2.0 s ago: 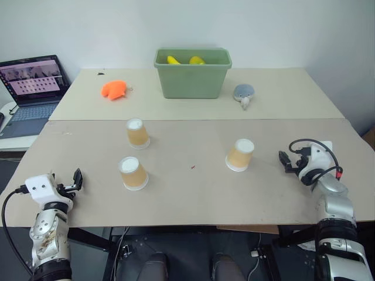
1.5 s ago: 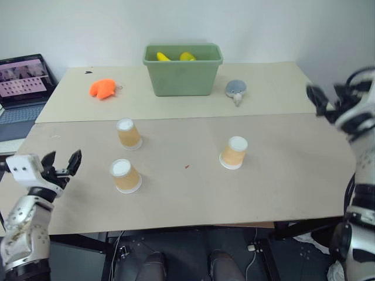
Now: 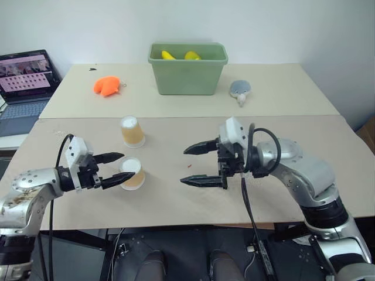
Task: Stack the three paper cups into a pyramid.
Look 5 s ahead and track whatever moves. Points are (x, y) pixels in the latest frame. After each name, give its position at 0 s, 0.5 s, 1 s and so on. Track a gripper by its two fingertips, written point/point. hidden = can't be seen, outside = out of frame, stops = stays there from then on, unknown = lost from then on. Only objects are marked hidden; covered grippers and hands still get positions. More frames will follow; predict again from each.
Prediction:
tan and white paper cup: (132, 174) (131, 172) (128, 172) (127, 171) (128, 170) (129, 170) (130, 168) (130, 167) (151, 160) (175, 160) (194, 159)
left gripper: (125, 155)/(136, 173) (122, 151)/(133, 169) (117, 152)/(129, 170) (116, 150)/(127, 168) (113, 148)/(124, 165) (117, 154)/(127, 172) (121, 153)/(130, 169) (125, 152)/(134, 167) (144, 142)/(152, 159) (165, 135)/(173, 156) (172, 121)/(182, 145)
right gripper: (180, 180)/(183, 153) (180, 177)/(184, 150) (181, 175)/(186, 149) (182, 173)/(187, 147) (181, 172)/(187, 146) (182, 170)/(189, 145) (182, 170)/(189, 145) (182, 169)/(190, 145) (182, 161)/(191, 137) (181, 148)/(193, 125) (179, 139)/(193, 117)

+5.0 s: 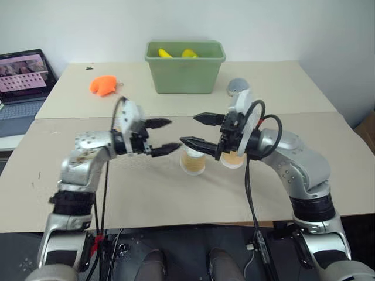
tan and white paper cup: (194, 159) (198, 159) (198, 159) (198, 159) (198, 159) (198, 159) (197, 159) (197, 159) (197, 159) (202, 159) (204, 159)
tan and white paper cup: hidden (135, 131) (137, 131) (142, 128) (144, 128) (145, 126) (145, 116) (145, 143) (167, 161) (175, 158) (179, 160)
left gripper: (172, 121)/(182, 145) (120, 146)/(149, 144) (121, 132)/(147, 132) (130, 124)/(154, 126) (132, 117)/(157, 119) (134, 113)/(157, 116) (135, 100)/(155, 106) (144, 125)/(156, 140) (170, 143)/(178, 160) (179, 142)/(186, 158) (182, 145)/(193, 169)
right gripper: (179, 139)/(193, 117) (175, 140)/(187, 120) (175, 140)/(188, 120) (176, 140)/(189, 121) (176, 141)/(189, 122) (176, 142)/(189, 122) (176, 142)/(189, 122) (182, 140)/(196, 121) (192, 134)/(207, 115) (194, 135)/(210, 116) (195, 135)/(211, 116)

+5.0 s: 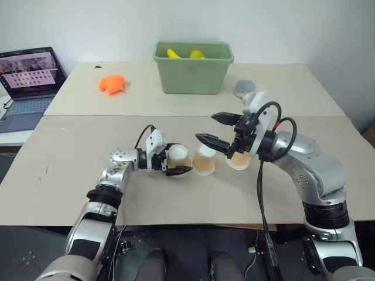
tan and white paper cup: (204, 159) (199, 159) (202, 159) (199, 159) stops
tan and white paper cup: (179, 160) (173, 162) (176, 162) (172, 162) stops
tan and white paper cup: (241, 154) (235, 152) (238, 153) (234, 152) (236, 150) (235, 150) (234, 137) (219, 120) (190, 128) (185, 137) (184, 139)
left gripper: (182, 145)/(193, 169) (178, 139)/(183, 162) (165, 121)/(171, 146) (165, 127)/(172, 152) (166, 124)/(172, 150) (165, 124)/(172, 149) (165, 126)/(172, 151) (164, 128)/(171, 153) (162, 130)/(168, 155) (159, 129)/(166, 155) (157, 126)/(165, 151)
right gripper: (195, 135)/(211, 116) (196, 136)/(211, 117) (246, 141)/(264, 125) (241, 159)/(257, 146) (231, 149)/(246, 137) (226, 147)/(241, 134) (228, 132)/(241, 118) (212, 116)/(222, 98) (183, 125)/(188, 106) (177, 134)/(181, 116) (177, 120)/(182, 103)

